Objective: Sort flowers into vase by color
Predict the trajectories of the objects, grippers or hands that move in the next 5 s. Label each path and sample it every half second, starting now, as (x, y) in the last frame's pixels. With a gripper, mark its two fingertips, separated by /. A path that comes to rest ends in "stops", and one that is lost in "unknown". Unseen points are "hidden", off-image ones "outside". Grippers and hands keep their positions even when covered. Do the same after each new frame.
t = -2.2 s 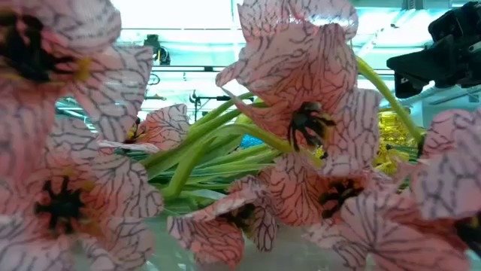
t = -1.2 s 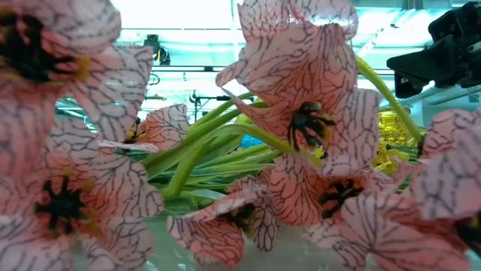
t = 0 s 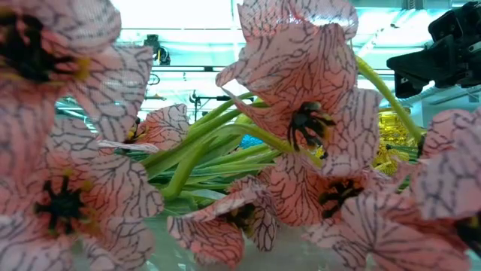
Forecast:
robot's left gripper: (125, 66)/(123, 65) (125, 66)/(123, 65) (125, 66)/(123, 65) (125, 66)/(123, 65) (125, 66)/(123, 65) (125, 66)/(123, 65) (125, 66)/(123, 65) (126, 68)/(125, 67) (130, 10)/(129, 9) (179, 18)/(179, 18) (196, 13)/(196, 12)
robot's right gripper: (388, 64)/(388, 64) (388, 64)/(388, 64) (388, 64)/(388, 64) (388, 64)/(388, 64) (387, 56)/(387, 56) outside outside (291, 43)/(291, 43) (290, 51)/(290, 51) (291, 57)/(291, 57) (295, 71)/(295, 71)

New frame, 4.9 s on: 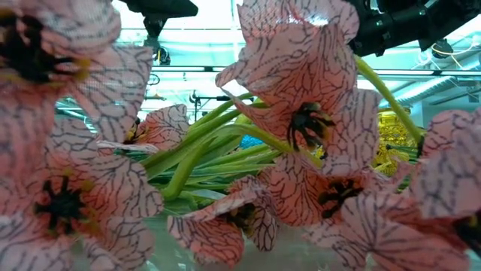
robot's left gripper: (197, 13)/(197, 12) outside (180, 24)/(180, 22) (182, 28)/(182, 27) (184, 27)/(184, 26) (184, 27)/(183, 26) (184, 27)/(183, 26) (206, 6)/(207, 4) (237, 18)/(241, 2) (248, 28)/(256, 8) (253, 25)/(259, 5)
robot's right gripper: (293, 63)/(293, 63) (302, 83)/(303, 83) (315, 124)/(318, 126) (309, 155)/(318, 157) (308, 170)/(318, 170) (313, 177)/(316, 177) (306, 129)/(307, 129) (298, 20)/(299, 21) outside outside outside

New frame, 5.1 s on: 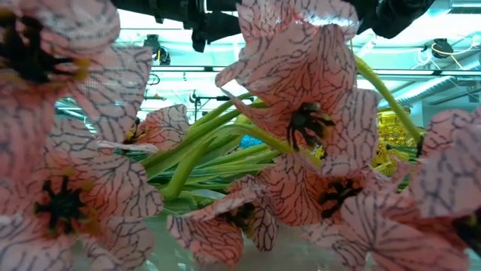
robot's left gripper: (253, 25)/(258, 6) (255, 22)/(261, 4) (264, 33)/(272, 18) (269, 26)/(270, 23) (264, 28)/(264, 27) (255, 34)/(256, 33) (254, 37)/(256, 33) (229, 24)/(234, 9) outside outside outside
robot's right gripper: outside outside outside outside outside outside outside outside outside outside (250, 8)/(250, 8)

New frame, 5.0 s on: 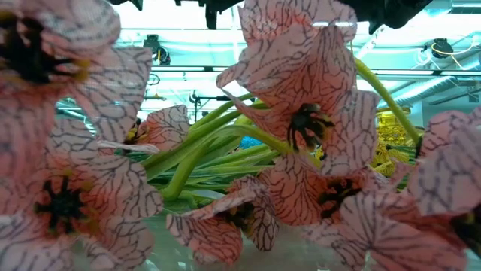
small pink flower sprig: hidden hidden hidden (254, 41) (250, 48) (246, 57) (241, 67) (238, 76) (237, 80) stops
robot's left gripper: outside outside (240, 16)/(241, 14) (246, 38)/(247, 37) (245, 59)/(247, 57) (240, 73)/(248, 65) (232, 83)/(241, 75) (212, 81)/(218, 73) (201, 66)/(205, 58) (167, 73)/(168, 60) (97, 127)/(98, 120)
robot's right gripper: (250, 8)/(250, 8) (265, 20)/(267, 27) (292, 15)/(295, 25) (292, 16)/(295, 25) (293, 17)/(295, 26) (293, 16)/(295, 25) (293, 20)/(296, 29) (296, 30)/(299, 39) stops

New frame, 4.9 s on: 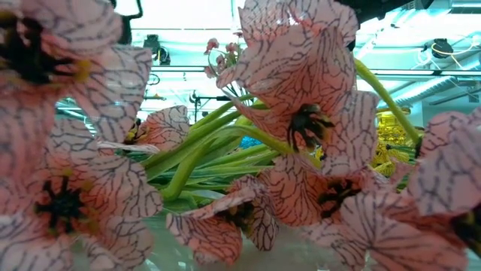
pink flower sprig with dark stem: (139, 155) (139, 155) (139, 155) (151, 107) (172, 10) (158, 2) (178, 0) (203, 2) (228, 8) (228, 11) (241, 16)
robot's left gripper: (106, 115)/(106, 106) (105, 153)/(106, 146) (102, 171)/(103, 169) (110, 110)/(110, 108) outside outside outside outside outside outside outside
robot's right gripper: (297, 31)/(299, 40) (296, 30)/(299, 39) (296, 30)/(299, 39) (296, 30)/(299, 38) (296, 29)/(299, 37) outside/(270, 3) outside outside outside outside outside

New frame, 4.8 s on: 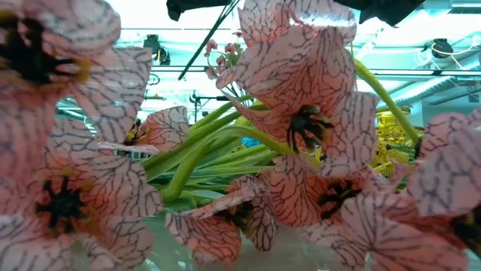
pink flower sprig with dark stem: (230, 6) (257, 30) hidden hidden hidden hidden hidden hidden hidden hidden hidden
robot's left gripper: outside outside outside (178, 8)/outside (177, 7)/outside (176, 8)/outside (176, 8)/outside (176, 8)/outside (175, 8)/outside (170, 14)/outside (163, 6)/outside
robot's right gripper: outside outside (279, 13)/(279, 13) (268, 31)/(268, 31) (263, 43)/(263, 44) (253, 66)/(254, 68) (260, 47)/(267, 59) (262, 49)/(273, 66) (263, 66)/(275, 82) (289, 86)/(302, 98) (325, 48)/(337, 65)

